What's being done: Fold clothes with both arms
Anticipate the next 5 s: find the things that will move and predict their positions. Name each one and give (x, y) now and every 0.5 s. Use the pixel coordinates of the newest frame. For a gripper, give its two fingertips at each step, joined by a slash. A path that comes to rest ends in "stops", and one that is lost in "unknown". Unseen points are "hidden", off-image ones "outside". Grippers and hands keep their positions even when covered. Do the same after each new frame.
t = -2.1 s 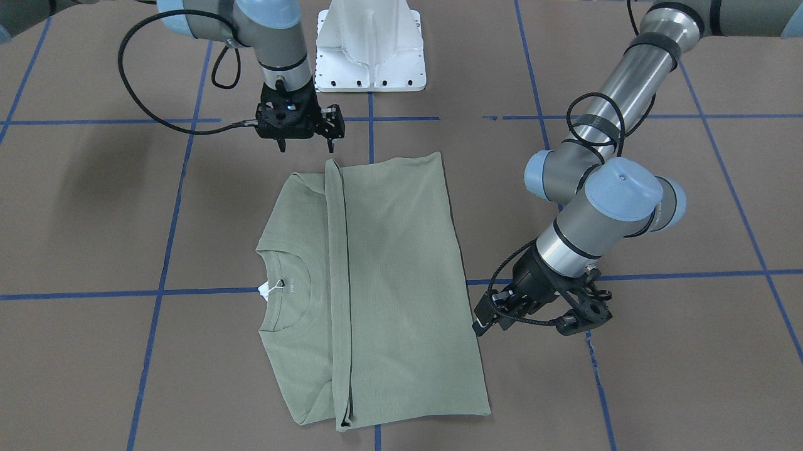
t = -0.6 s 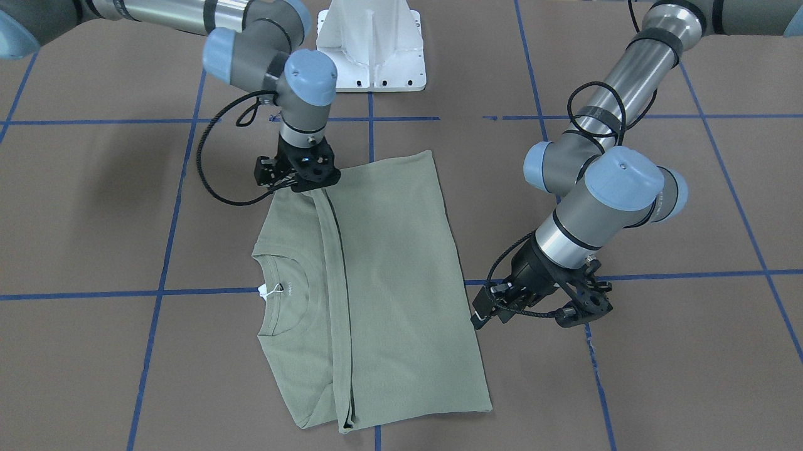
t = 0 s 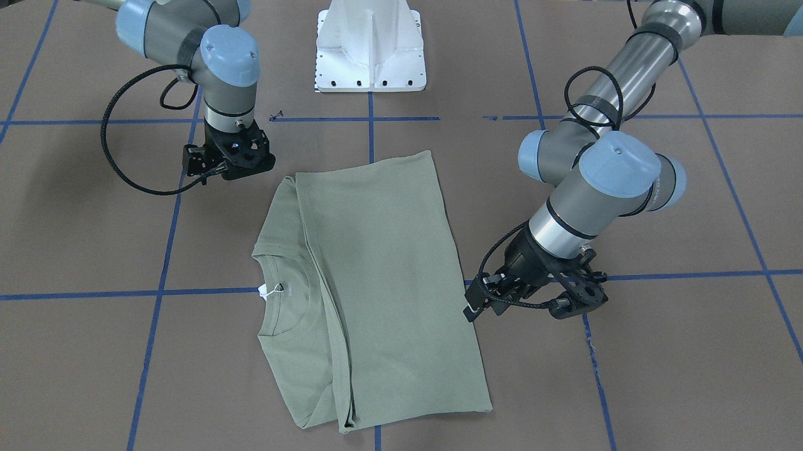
olive green T-shirt: (369, 291) (363, 296) (358, 302) (352, 307) stops
robot's left gripper: (494, 312)/(468, 317) (493, 307)/(466, 313) (498, 294)/(472, 299) (499, 284)/(473, 288) (499, 281)/(472, 286) (504, 268)/(478, 270) (504, 262)/(478, 263) stops
robot's right gripper: (249, 171)/(206, 182) (288, 180)/(244, 184) (332, 242)/(288, 245) (294, 311)/(245, 316) (268, 286)/(214, 288) (276, 236)/(230, 227) (270, 240)/(240, 222) (274, 236)/(248, 215) (275, 222)/(251, 201) (275, 218)/(253, 200) (267, 210)/(264, 208)

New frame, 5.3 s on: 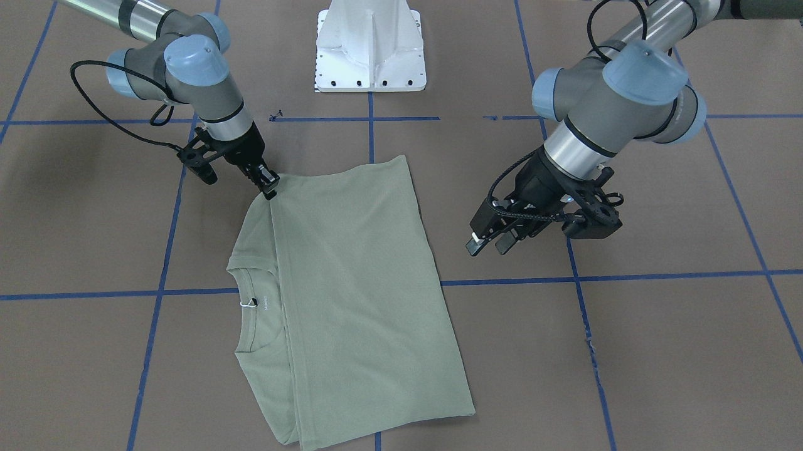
olive green T-shirt: (348, 303) (337, 272) (333, 261) (331, 252) (328, 243) (327, 241) (327, 240) (330, 215) (332, 200) (333, 208) (335, 216)
robot's left gripper: (496, 251)/(470, 252) (446, 197)/(422, 198) (432, 149)/(412, 151) (431, 135)/(411, 139) (430, 130)/(411, 135) (427, 134)/(413, 137) (422, 135)/(421, 135) (409, 95)/(408, 95) (397, 60)/(396, 61) (392, 55)/(391, 55) (404, 112)/(403, 112)
robot's right gripper: (271, 197)/(269, 196) (289, 142)/(287, 141) (297, 123)/(295, 122) (297, 122)/(295, 121) (297, 122)/(295, 121) (296, 122)/(294, 121) (296, 121)/(294, 120) (294, 103)/(292, 102) (284, 87)/(282, 86) (272, 90)/(270, 89) (273, 147)/(271, 146)

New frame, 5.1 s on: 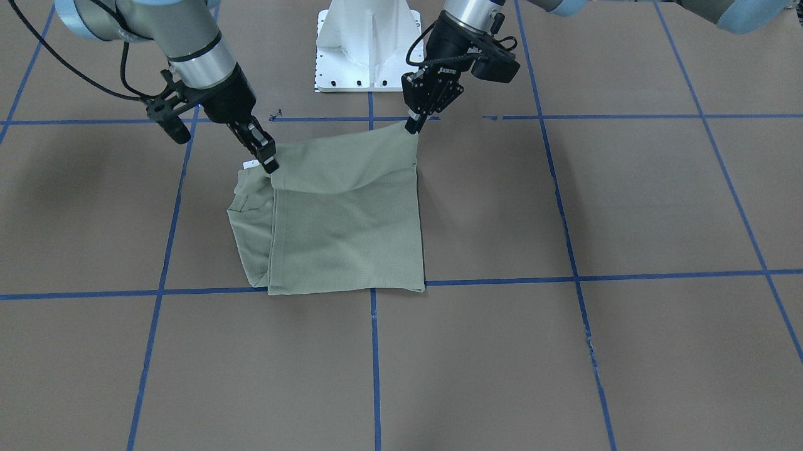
olive green T-shirt: (335, 218) (333, 229) (332, 234) stops
robot's left gripper: (411, 134)/(410, 134) (420, 208)/(419, 208) (444, 273)/(431, 276) (477, 302)/(452, 306) (592, 281)/(563, 276) (729, 214)/(696, 204) outside outside outside outside outside
robot's right gripper: (273, 170)/(271, 169) (270, 229)/(268, 227) (271, 281)/(262, 274) (222, 333)/(181, 316) (120, 336)/(69, 328) outside outside outside stops

